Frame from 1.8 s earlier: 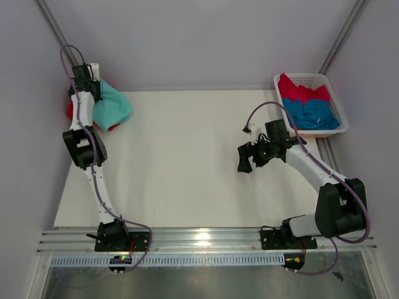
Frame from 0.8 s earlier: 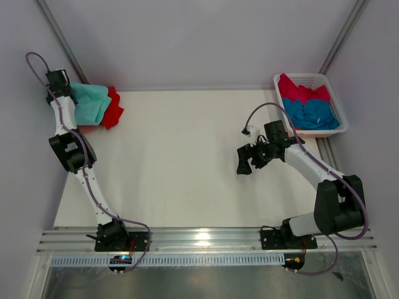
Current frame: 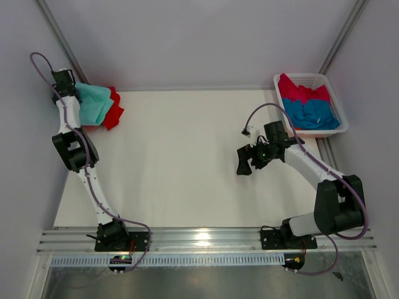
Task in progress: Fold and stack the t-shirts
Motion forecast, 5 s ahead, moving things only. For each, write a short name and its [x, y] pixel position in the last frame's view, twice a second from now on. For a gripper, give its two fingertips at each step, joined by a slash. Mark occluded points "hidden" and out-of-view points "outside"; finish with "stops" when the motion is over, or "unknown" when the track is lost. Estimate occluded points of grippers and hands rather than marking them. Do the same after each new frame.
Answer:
robot's left gripper: [70, 105]/[70, 105] [71, 105]/[71, 105] [72, 99]/[73, 99] [74, 99]/[74, 99] [74, 101]/[79, 99] [71, 102]/[85, 97] [69, 101]/[84, 95] [63, 100]/[80, 95] [62, 98]/[79, 92] [71, 75]/[90, 70] [116, 81]/[132, 82]

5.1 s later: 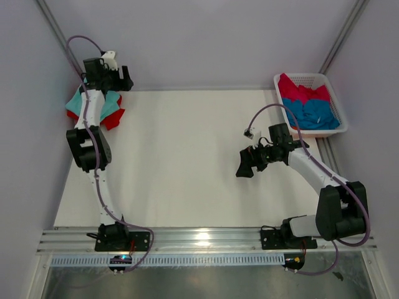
robot's left gripper: [117, 83]/[133, 84] [118, 91]/[133, 93] [113, 90]/[129, 92] [109, 93]/[125, 95] [104, 93]/[120, 94] [104, 93]/[120, 94] [99, 89]/[118, 89] [102, 81]/[120, 83] [108, 88]/[125, 90] [89, 64]/[112, 70] [96, 96]/[115, 96]

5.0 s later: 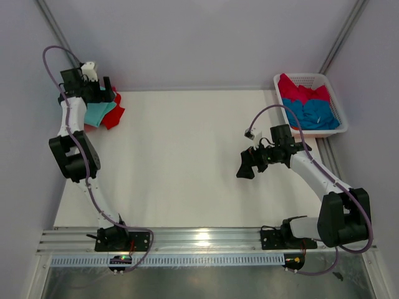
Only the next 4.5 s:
robot's left gripper: [96, 96]/[115, 96] [99, 94]/[117, 92] [99, 93]/[117, 92] [97, 96]/[115, 94] [99, 79]/[118, 80] [120, 107]/[137, 113] [130, 132]/[145, 142] [133, 141]/[148, 150] [129, 139]/[145, 145] [128, 138]/[145, 143]
robot's right gripper: [237, 175]/[248, 165] [237, 175]/[248, 165] [237, 176]/[248, 166] [238, 175]/[249, 166] [238, 172]/[250, 162] [241, 166]/[254, 155] [244, 158]/[260, 147] [247, 155]/[264, 144] stops

